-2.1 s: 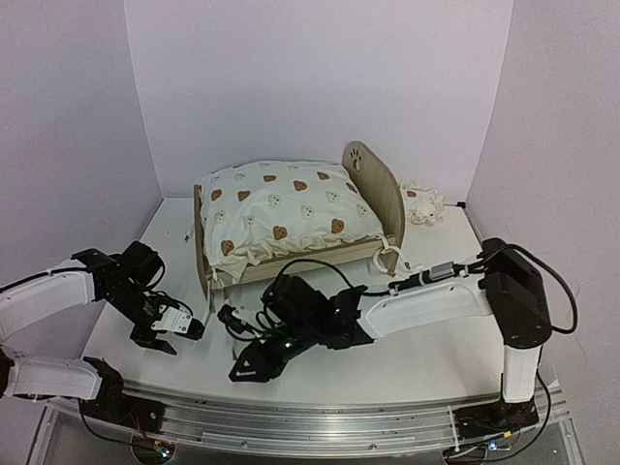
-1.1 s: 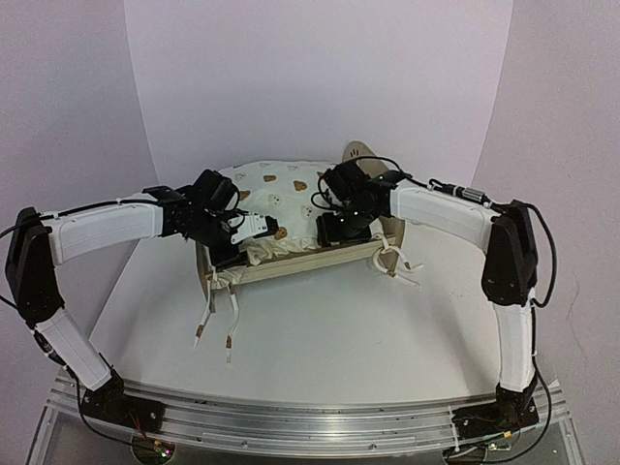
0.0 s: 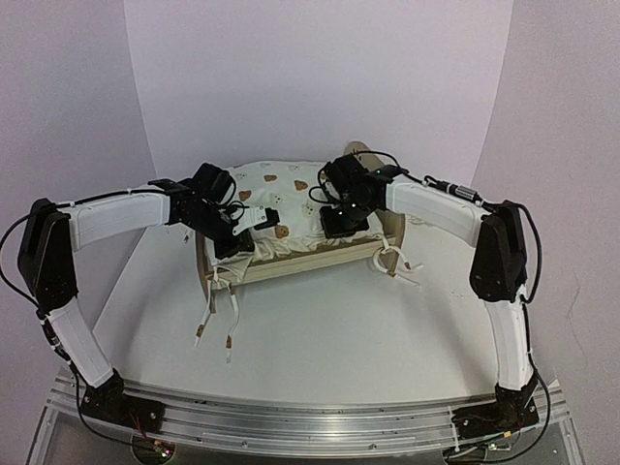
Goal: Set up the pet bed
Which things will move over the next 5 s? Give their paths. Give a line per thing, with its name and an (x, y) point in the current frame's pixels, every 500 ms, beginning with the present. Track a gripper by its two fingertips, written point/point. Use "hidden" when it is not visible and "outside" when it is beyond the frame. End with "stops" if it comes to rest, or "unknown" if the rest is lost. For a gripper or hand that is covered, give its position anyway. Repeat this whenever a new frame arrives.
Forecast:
large bear-print ruffled cushion with ties: (287, 216) (287, 214) (287, 214) (287, 220) (287, 223) (287, 223) (287, 221) (286, 224) stops
robot's left gripper: (253, 249)/(253, 249) (236, 230)/(236, 230) (232, 226)/(232, 226) (226, 250)/(226, 250) (228, 251)/(228, 251) (230, 244)/(230, 244) (228, 238)/(228, 238) (223, 239)/(223, 239) (217, 254)/(215, 276) (223, 223)/(229, 248) (242, 224)/(250, 250)
robot's right gripper: (331, 233)/(331, 233) (336, 224)/(337, 224) (342, 219)/(342, 219) (347, 247)/(350, 247) (303, 282)/(323, 273) (289, 255)/(313, 249) (295, 238)/(296, 238) (294, 261)/(301, 259) (362, 241)/(381, 242) (364, 244)/(379, 244) (374, 242)/(374, 242)

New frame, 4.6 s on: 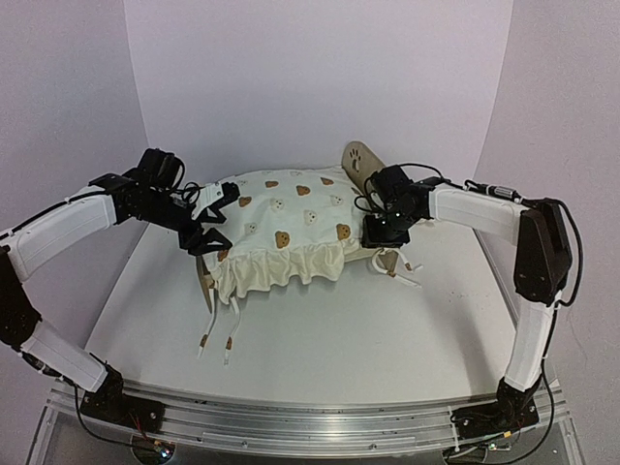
wooden pet bed frame: (299, 229) (299, 229) (299, 229) (299, 229) (299, 229) (299, 229) (299, 229) (298, 230) (298, 230) (298, 230) (304, 254)
large bear-print ruffled cushion with ties: (286, 230) (286, 229) (287, 228) (287, 226) (287, 225) (287, 225) (288, 227) (289, 230) (290, 232) (290, 232) (294, 253)
robot's left gripper: (225, 221)/(231, 246) (243, 225)/(249, 249) (245, 236)/(245, 236) (245, 222)/(245, 222) (245, 223)/(245, 223) (246, 228)/(246, 228) (245, 230)/(245, 230) (239, 248)/(239, 252) (226, 204)/(230, 228) (176, 206)/(187, 224) (183, 221)/(181, 251)
robot's right gripper: (365, 244)/(378, 244) (373, 240)/(374, 240) (378, 218)/(378, 218) (353, 237)/(369, 237) (349, 241)/(356, 241) (364, 228)/(365, 228) (366, 228)/(372, 228) (383, 251)/(401, 251) (388, 209)/(409, 209) (381, 186)/(405, 184) (389, 209)/(392, 208)

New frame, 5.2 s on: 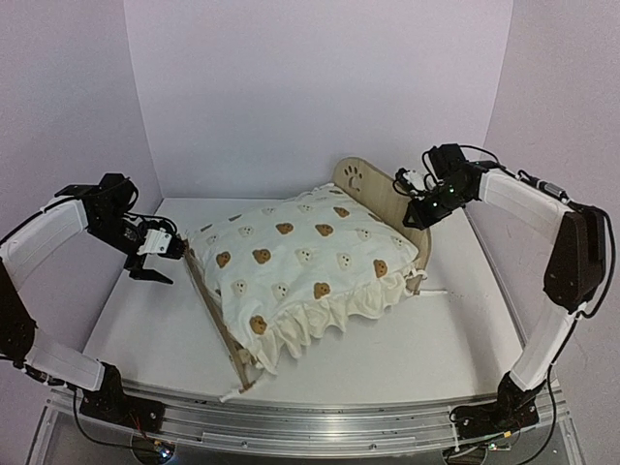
wooden pet bed frame: (307, 271) (293, 269) (281, 266) (280, 265) (282, 264) (293, 256) (300, 260) (300, 260) (299, 259) (282, 253) (278, 252)
large bear-print ruffled cushion with ties: (297, 268) (293, 267) (287, 263) (287, 263) (286, 262) (282, 251) (294, 254) (294, 254) (294, 254) (282, 255) (279, 255)
robot's left gripper: (183, 248)/(172, 281) (193, 297)/(174, 327) (196, 290)/(183, 320) (172, 207)/(173, 229) (172, 257)/(174, 275) (224, 311)/(221, 331) (278, 259)/(274, 288) (191, 154)/(212, 173) (201, 183)/(211, 189) (170, 223)/(180, 227) (161, 223)/(179, 238)
robot's right gripper: (405, 224)/(407, 222) (374, 200)/(379, 197) (362, 190)/(388, 188) (408, 225)/(435, 231) (369, 257)/(393, 263) (330, 211)/(351, 220) (400, 197)/(428, 206) (409, 241)/(433, 249) (400, 259)/(412, 264) (372, 223)/(386, 227) (361, 218)/(384, 225)

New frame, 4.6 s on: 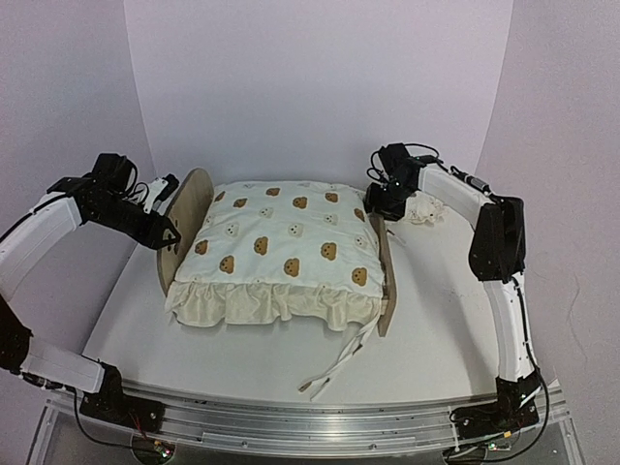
robot's left gripper: (168, 232)/(181, 240) (151, 195)/(170, 214) (248, 184)/(254, 216) (334, 248)/(335, 278) (332, 255)/(332, 272) (323, 250)/(323, 251) (319, 244)/(319, 244) stops
robot's right gripper: (362, 213)/(379, 218) (372, 209)/(396, 216) (410, 241)/(431, 249) (414, 291)/(430, 298) (404, 324)/(412, 327) (374, 340)/(385, 340) (353, 332)/(366, 332) (344, 327)/(357, 328) (351, 326)/(357, 327) (365, 319)/(366, 319) (383, 243)/(383, 243)

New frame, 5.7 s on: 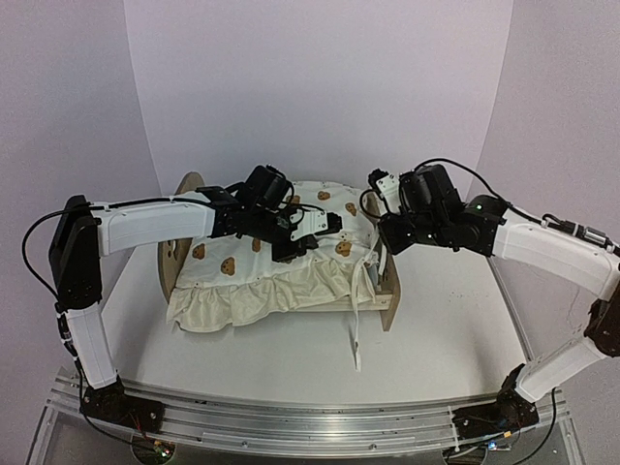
robot's left gripper: (315, 247)/(315, 247) (315, 248)/(315, 248) (316, 254)/(316, 254) (320, 251)/(323, 272) (313, 281)/(308, 306) (313, 282)/(310, 309) (313, 267)/(311, 296) (313, 266)/(311, 296) (321, 276)/(314, 304) (364, 294)/(349, 328) (384, 309)/(377, 333)
robot's right gripper: (382, 225)/(382, 225) (384, 274)/(387, 273) (393, 275)/(416, 272) (403, 292)/(427, 291) (406, 303)/(429, 303) (382, 347)/(396, 344) (363, 342)/(381, 340) (378, 349)/(379, 349) (379, 365)/(380, 365) (377, 324)/(377, 324) (382, 318)/(382, 318)

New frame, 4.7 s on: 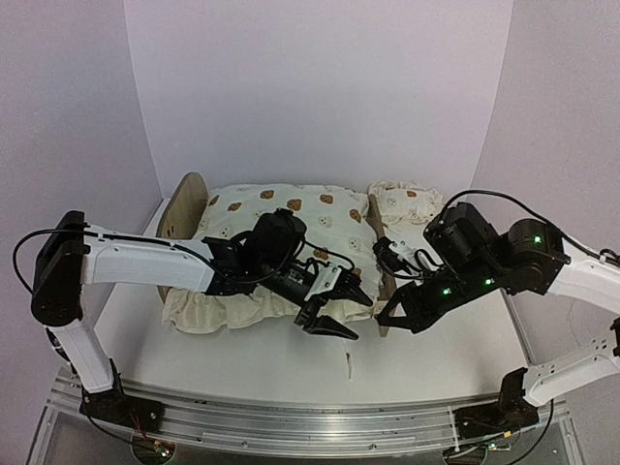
robot's left gripper: (370, 304)/(357, 336) (383, 313)/(381, 322) (358, 314)/(358, 314) (328, 325)/(328, 325) (321, 331)/(321, 332) (324, 344)/(324, 344) (344, 373)/(332, 400) (360, 329)/(362, 350) (358, 316)/(366, 329) (368, 318)/(368, 318) (366, 320)/(366, 320)
robot's right gripper: (380, 321)/(380, 320) (381, 318)/(382, 318) (384, 328)/(401, 323) (347, 366)/(366, 359) (346, 369)/(351, 369) (388, 356)/(389, 356) (400, 339)/(401, 339) (393, 331)/(394, 331) (391, 330)/(391, 330) (388, 328)/(389, 328) (370, 324)/(371, 324)

